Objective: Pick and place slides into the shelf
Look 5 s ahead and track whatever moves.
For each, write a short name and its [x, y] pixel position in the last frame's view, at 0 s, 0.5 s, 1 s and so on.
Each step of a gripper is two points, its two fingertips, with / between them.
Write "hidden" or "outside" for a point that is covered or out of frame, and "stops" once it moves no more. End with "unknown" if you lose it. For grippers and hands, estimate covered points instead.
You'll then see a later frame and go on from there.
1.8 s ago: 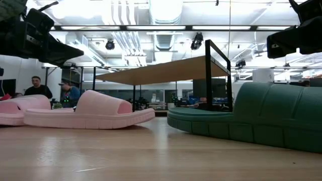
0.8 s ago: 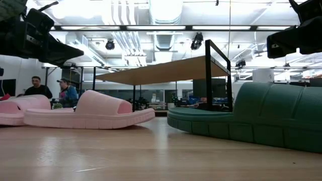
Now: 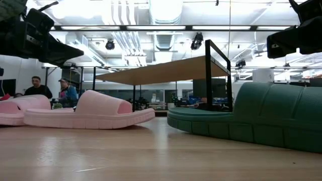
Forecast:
robot's left gripper: [83, 57]/[83, 57] [83, 57]/[83, 57] [83, 57]/[83, 57] [83, 56]/[83, 56] [83, 31]/[83, 31] [84, 24]/[84, 24] [85, 20]/[82, 19] [85, 3]/outside stops
robot's right gripper: [272, 43]/[270, 44] [272, 43]/[270, 44] [272, 43]/[270, 43] [272, 43]/[270, 44] [271, 36]/[269, 37] outside outside outside outside [320, 13]/[303, 15] outside/[319, 71]

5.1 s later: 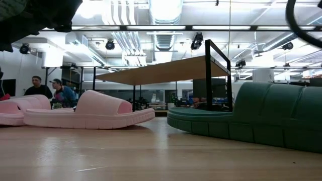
dark green slide sandal: hidden hidden hidden hidden hidden hidden [289, 29] [252, 7] hidden hidden [182, 0]
robot's left gripper: [86, 5]/[79, 0] [86, 6]/[80, 1] [88, 9]/[82, 6] [88, 9]/[82, 6] [88, 9]/[82, 6] [88, 9]/[82, 6] [88, 9]/[82, 6] [88, 9]/[82, 6] outside outside outside
robot's right gripper: outside outside outside/[320, 86] [319, 103]/[312, 94] [317, 101]/[317, 101] [299, 77]/[299, 77] [278, 38]/[278, 38] outside outside outside outside

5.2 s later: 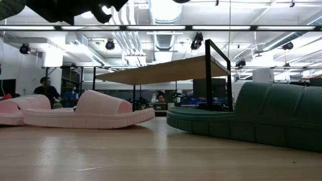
dark green slide sandal: [182, 0] [183, 0] [182, 0] [181, 0] [180, 0] [180, 6] [171, 21] [173, 10] [179, 13] [180, 9] [181, 6]
robot's left gripper: outside outside outside outside outside [148, 0]/[148, 2] [142, 9]/[143, 11] [142, 1]/[143, 3] [151, 4]/[152, 6] outside/[153, 1] outside
robot's right gripper: outside outside outside outside outside outside outside outside outside [192, 9]/[193, 1] [192, 13]/[192, 6]

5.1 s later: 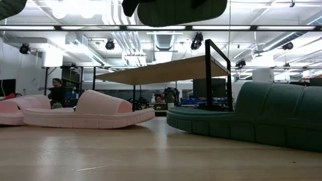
dark green slide sandal: [182, 6] [190, 11] [191, 12] [182, 9] [179, 4] [178, 4] [178, 7] [177, 12] [173, 21] [173, 41] [175, 47]
robot's left gripper: outside outside/[147, 3] outside outside outside outside outside outside [159, 4]/[159, 4] [169, 24]/[169, 24] [174, 34]/[174, 34]
robot's right gripper: [192, 12]/[192, 8] [202, 16]/[201, 14] [211, 25]/[210, 23] [197, 12]/[196, 9] [198, 13]/[197, 10] [198, 13]/[197, 10] [199, 14]/[197, 11] [199, 12]/[197, 7] [211, 1]/outside outside outside

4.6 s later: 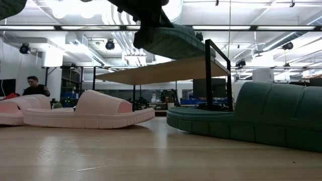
dark green slide sandal: [174, 43] [175, 48] [178, 51] [181, 50] [183, 51] [186, 53] [188, 52] [190, 51] [193, 49] stops
robot's left gripper: [170, 27]/[170, 27] [173, 37]/[173, 37] [179, 41]/[179, 41] [181, 37]/[181, 38] [183, 40]/[183, 41] [191, 41]/[191, 41] [192, 41]/[192, 41] [193, 28]/[194, 41] [196, 18]/[196, 35] [194, 20]/[193, 36] [196, 20]/[196, 35]

